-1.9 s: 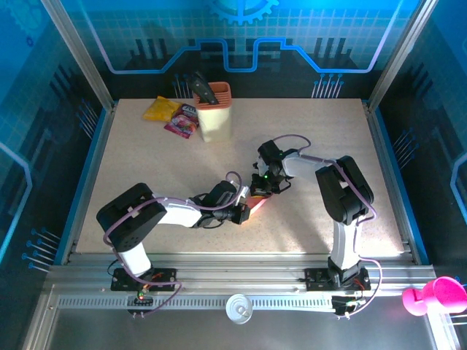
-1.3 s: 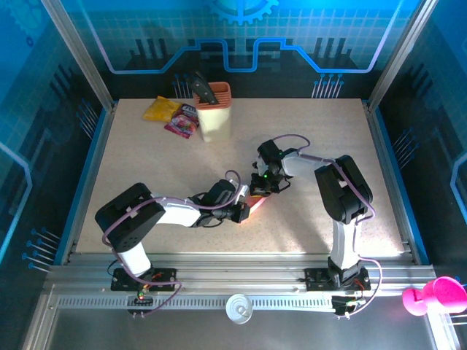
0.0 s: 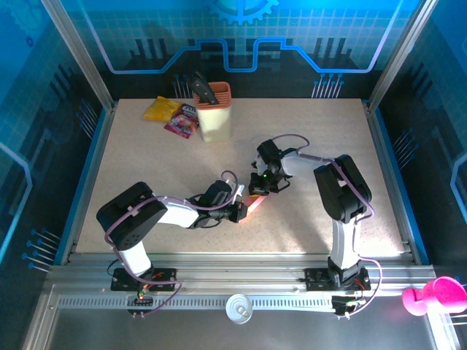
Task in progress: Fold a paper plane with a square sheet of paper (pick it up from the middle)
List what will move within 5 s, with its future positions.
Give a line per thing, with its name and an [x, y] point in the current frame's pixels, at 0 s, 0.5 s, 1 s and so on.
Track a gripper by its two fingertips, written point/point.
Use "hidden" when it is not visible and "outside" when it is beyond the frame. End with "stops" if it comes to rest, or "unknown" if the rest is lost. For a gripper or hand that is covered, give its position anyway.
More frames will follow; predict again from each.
pink paper plane: [254, 197] [254, 196] [252, 195] [251, 195] [251, 194] [250, 193] [249, 194] [247, 193] [247, 193] [244, 192] [244, 190]
robot's left gripper: [247, 210]/[247, 210] [246, 210]/[247, 210] [246, 210]/[246, 210] [245, 209]/[246, 209] [244, 209]/[244, 209] [243, 208]/[243, 208] [243, 208]/[243, 208] [242, 208]/[243, 208] [242, 208]/[242, 208] [239, 206]/[239, 206] [238, 204]/[239, 204]
robot's right gripper: [251, 196]/[252, 196] [249, 179]/[251, 179] [259, 210]/[259, 210] [254, 206]/[254, 206] [252, 200]/[253, 200] [254, 201]/[255, 201] [251, 205]/[251, 205] [249, 203]/[249, 203] [246, 201]/[247, 201] [244, 197]/[245, 197] [244, 196]/[244, 196]

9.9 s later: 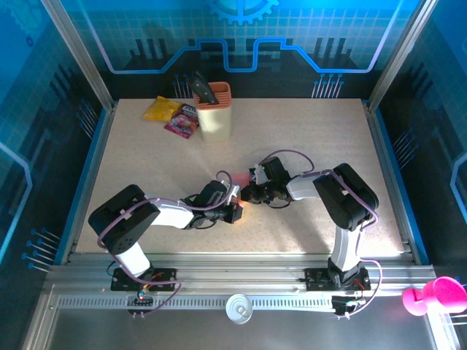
robot's left gripper: [242, 212]/[242, 212] [241, 214]/[241, 214] [237, 224]/[237, 224] [238, 214]/[238, 214] [247, 211]/[247, 211] [243, 210]/[244, 210] stops
robot's right gripper: [240, 199]/[241, 200] [241, 200]/[241, 200] [241, 200]/[241, 200] [241, 200]/[241, 200] [241, 200]/[241, 200] [241, 199]/[241, 199] [254, 179]/[254, 179] [243, 200]/[243, 200] [239, 197]/[239, 197] [236, 187]/[236, 188] [237, 188]/[237, 188]

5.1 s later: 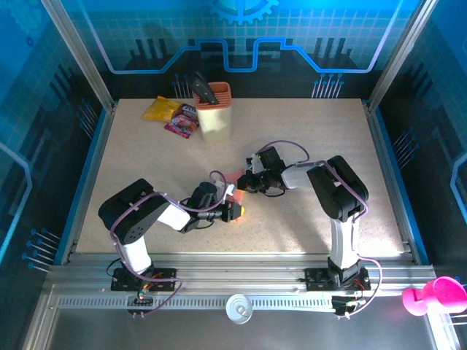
pink paper plane: [235, 190] [234, 190] [234, 190] [237, 186] [242, 182] [246, 178] [244, 176] [242, 172] [242, 172] [243, 174] [246, 178]
robot's left gripper: [243, 210]/[243, 210] [244, 210]/[244, 210] [244, 210]/[244, 210] [244, 210]/[244, 210] [242, 215]/[242, 215] [253, 178]/[260, 178] [243, 177]/[253, 178] [226, 157]/[239, 153] [230, 156]/[242, 153] [238, 163]/[249, 161] [243, 176]/[250, 175]
robot's right gripper: [237, 188]/[237, 188] [236, 182]/[236, 183] [237, 169]/[238, 170] [251, 157]/[251, 157] [264, 172]/[265, 173] [277, 187]/[278, 188] [281, 193]/[284, 194] [281, 196]/[284, 197] [277, 199]/[278, 199] [272, 190]/[273, 190] [271, 193]/[271, 193]

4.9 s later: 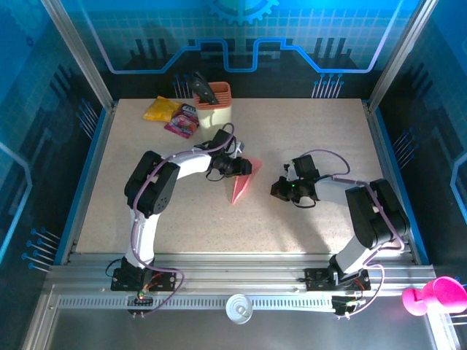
pink paper plane: [244, 176] [254, 185] [239, 191] [229, 195] stops
robot's left gripper: [241, 173]/[250, 172] [252, 182]/[252, 182] [236, 177]/[236, 177] [226, 188]/[228, 189] [223, 191]/[232, 192] [223, 195]/[236, 197] [221, 194]/[237, 197] [222, 194]/[238, 197] [226, 188]/[243, 190] [221, 165]/[247, 169] [170, 155]/[200, 154]
robot's right gripper: [271, 193]/[271, 193] [271, 193]/[271, 193] [266, 202]/[267, 202] [263, 214]/[264, 214] [264, 215]/[265, 215] [264, 214]/[265, 214] [265, 214]/[265, 214] [265, 215]/[265, 215] [264, 216]/[264, 216] [265, 211]/[270, 212] [302, 170]/[327, 179]

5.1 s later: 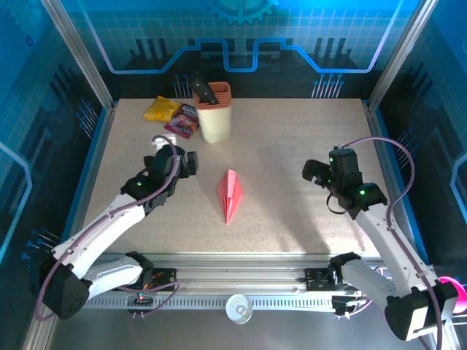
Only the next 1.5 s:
robot's left gripper: [159, 157]/[189, 154] [131, 167]/[159, 161] [146, 164]/[171, 161] [148, 164]/[173, 162]
robot's right gripper: [310, 167]/[336, 176] [318, 171]/[345, 175] [309, 168]/[334, 168] [305, 164]/[330, 162]

